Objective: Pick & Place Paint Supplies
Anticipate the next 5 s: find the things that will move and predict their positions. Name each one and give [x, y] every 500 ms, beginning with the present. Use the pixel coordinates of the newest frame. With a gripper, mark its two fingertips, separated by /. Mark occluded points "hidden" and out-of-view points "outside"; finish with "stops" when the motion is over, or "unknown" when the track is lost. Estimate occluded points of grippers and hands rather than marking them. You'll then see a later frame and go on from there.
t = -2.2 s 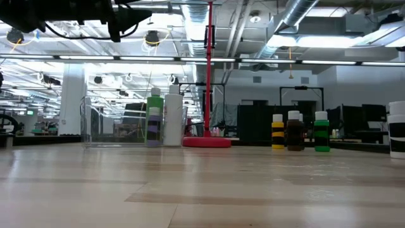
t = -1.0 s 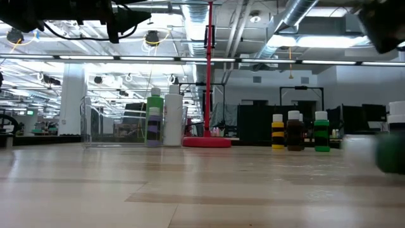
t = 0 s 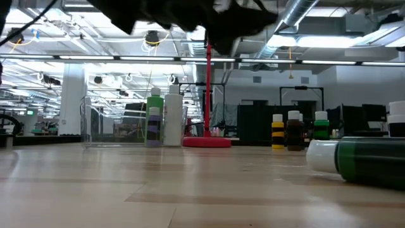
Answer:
dark green paint bottle: [373, 161] [377, 160] [379, 159] [381, 159] [382, 159] [386, 149] [278, 28] [217, 31] [168, 64] [128, 96] [124, 120]
robot's left gripper: [279, 20]/outside [319, 95]/[312, 83] [349, 134]/[352, 132] [342, 152]/[346, 152] [350, 151]/[350, 151] [358, 135]/[361, 130] [256, 4]/outside [150, 29]/[151, 26] [126, 60]/[129, 59] [122, 85]/[124, 85] [121, 104]/[123, 105]

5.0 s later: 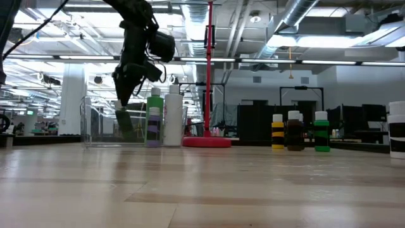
dark green paint bottle: [124, 120] [118, 122] [106, 122] [92, 126] stops
robot's left gripper: [121, 104]/[123, 105] [112, 105]/[113, 106] [106, 105]/[107, 105] [93, 109]/[94, 109] [95, 107]/[95, 108] [101, 82]/[102, 80] [164, 9]/outside outside outside outside outside

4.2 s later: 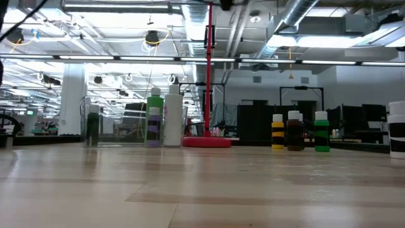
gray paint bottle with black tape: hidden hidden hidden [391, 112] [344, 137] [316, 153] stops
orange paint bottle with black tape: hidden hidden hidden hidden hidden hidden hidden hidden hidden [377, 151] [362, 151]
robot's right gripper: outside outside outside outside [354, 153]/[354, 153] outside outside outside outside outside [364, 124]/[364, 124]

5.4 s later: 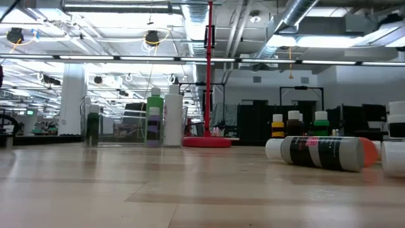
gray paint bottle with black tape: [316, 153] [316, 153] [316, 153] [316, 153] [325, 135] [254, 30] [145, 30] [105, 63] [103, 81] [105, 95] [106, 110]
orange paint bottle with black tape: [350, 151] hidden [343, 151] [347, 151] [345, 151] [341, 151] stops
robot's left gripper: outside [273, 72]/[266, 58] [292, 128]/[283, 126] [287, 159]/[279, 160] [287, 150]/[284, 150] [238, 31]/[236, 19] [122, 27]/[124, 21] [82, 52]/[85, 49] [90, 81]/[93, 80] [94, 96]/[96, 96] [95, 94]/[98, 93]

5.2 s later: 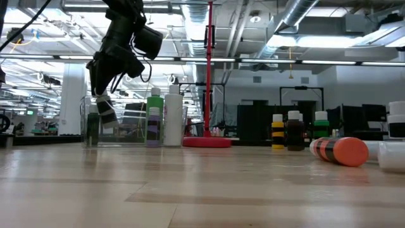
gray paint bottle with black tape: [106, 110] [102, 114] [94, 123] stops
orange paint bottle with black tape: [340, 151] [340, 151] [340, 151] [340, 151] [340, 151] [340, 151] [340, 151] [340, 151] [336, 151] [317, 152] [312, 153]
robot's left gripper: [94, 94]/[97, 93] [91, 96]/[94, 95] [86, 103]/[88, 103] [86, 106]/[88, 106] [86, 106]/[88, 106] [121, 74]/[125, 69] outside outside outside outside outside
robot's right gripper: outside outside outside outside outside outside outside [349, 89]/[349, 89] [335, 147]/[335, 147] [290, 126]/[290, 126] outside

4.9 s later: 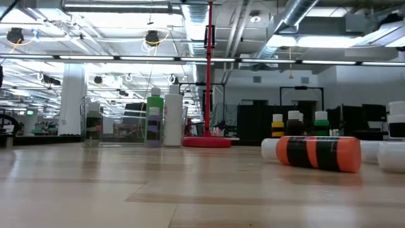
orange paint bottle with black tape: [313, 153] [311, 153] [310, 153] [309, 153] [309, 153] [310, 153] [311, 153] [314, 145] [291, 104] [196, 64] [112, 120]
robot's left gripper: outside [269, 81]/[260, 70] [284, 123]/[273, 119] [283, 137]/[272, 134] [278, 145]/[266, 144] [280, 142]/[269, 143] [279, 147]/[272, 148] [278, 146]/[273, 145] [265, 90]/[264, 84] [184, 39]/[184, 32] [150, 40]/[149, 36]

